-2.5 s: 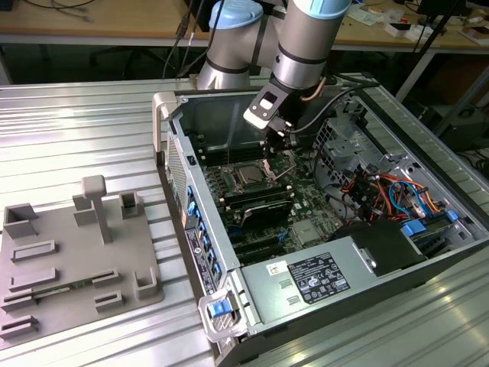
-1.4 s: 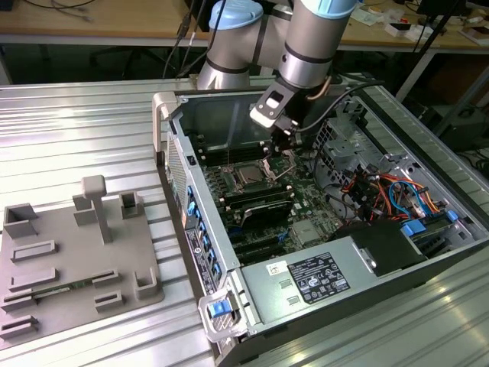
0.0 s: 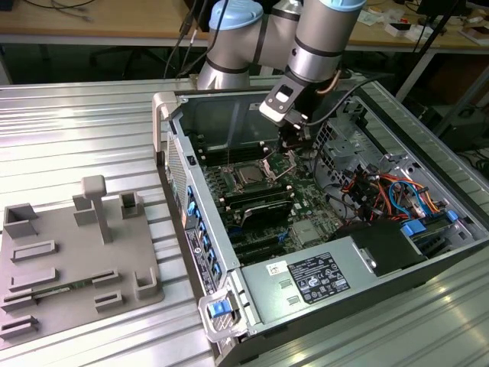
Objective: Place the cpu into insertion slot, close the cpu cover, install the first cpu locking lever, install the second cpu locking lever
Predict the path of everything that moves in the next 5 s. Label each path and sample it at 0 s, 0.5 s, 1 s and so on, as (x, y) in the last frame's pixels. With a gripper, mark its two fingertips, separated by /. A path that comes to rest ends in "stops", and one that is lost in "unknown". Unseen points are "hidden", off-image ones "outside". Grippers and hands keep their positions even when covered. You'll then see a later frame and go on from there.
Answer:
gripper: (284, 146)/(284, 146) (288, 145)/(288, 145) (294, 144)/(294, 144) (299, 143)/(299, 143) (300, 143)/(300, 143) (301, 143)/(301, 143) (302, 143)/(302, 143) (303, 143)/(303, 143) (304, 145)/(303, 145) (302, 149)/(302, 148) (300, 149)/(300, 149)

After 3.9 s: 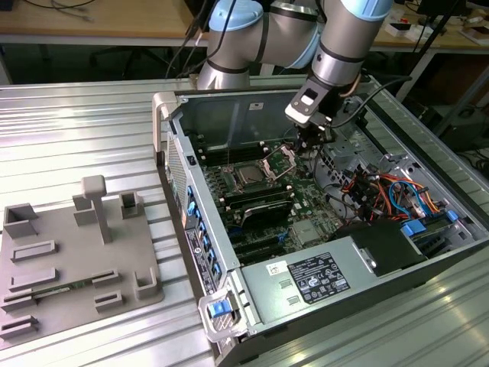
gripper: (304, 144)/(304, 144) (303, 148)/(302, 148) (301, 149)/(301, 149) (298, 149)/(298, 149) (297, 149)/(297, 149) (296, 150)/(296, 149) (295, 150)/(294, 150) (292, 150)/(292, 150) (290, 150)/(290, 150) (287, 151)/(287, 151) (286, 152)/(286, 151)

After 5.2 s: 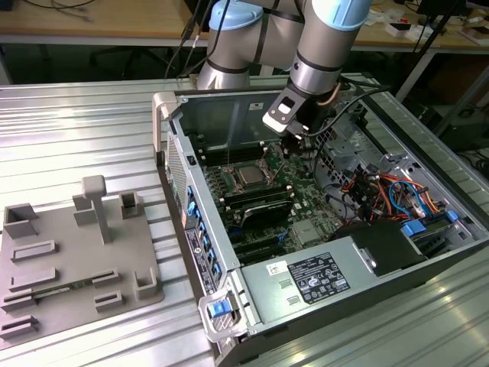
metal CPU socket cover: (274, 159) (272, 159) (270, 159) (269, 158) (268, 158) (267, 158) (265, 158) stops
gripper: (286, 152)/(286, 151) (284, 152)/(284, 152) (282, 152)/(282, 152) (279, 153)/(279, 153) (277, 153)/(277, 153) (276, 153)/(276, 153) (274, 154)/(274, 154) stops

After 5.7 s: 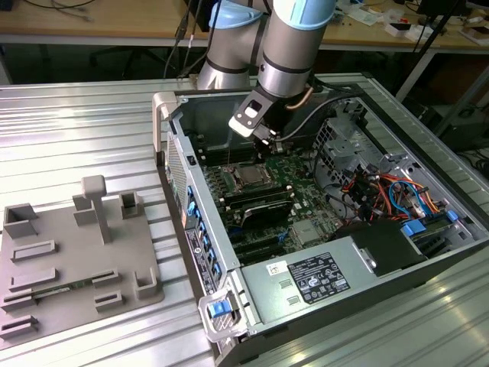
metal CPU socket cover: (257, 161) (254, 163) (253, 165) (251, 167) (251, 169) (251, 171) (251, 173) stops
gripper: (262, 157)/(262, 156) (257, 158)/(257, 158) (253, 159)/(252, 159) (249, 160)/(249, 160) (248, 162)/(248, 162) (246, 165)/(246, 165) stops

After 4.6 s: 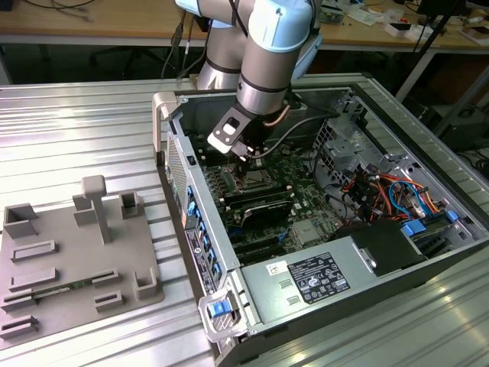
gripper: (243, 169)/(243, 169) (247, 168)/(247, 168) (255, 167)/(255, 167) (255, 167)/(255, 167) (255, 167)/(255, 167) (255, 167)/(255, 167) (256, 165)/(255, 164) (256, 161)/(256, 161) stops

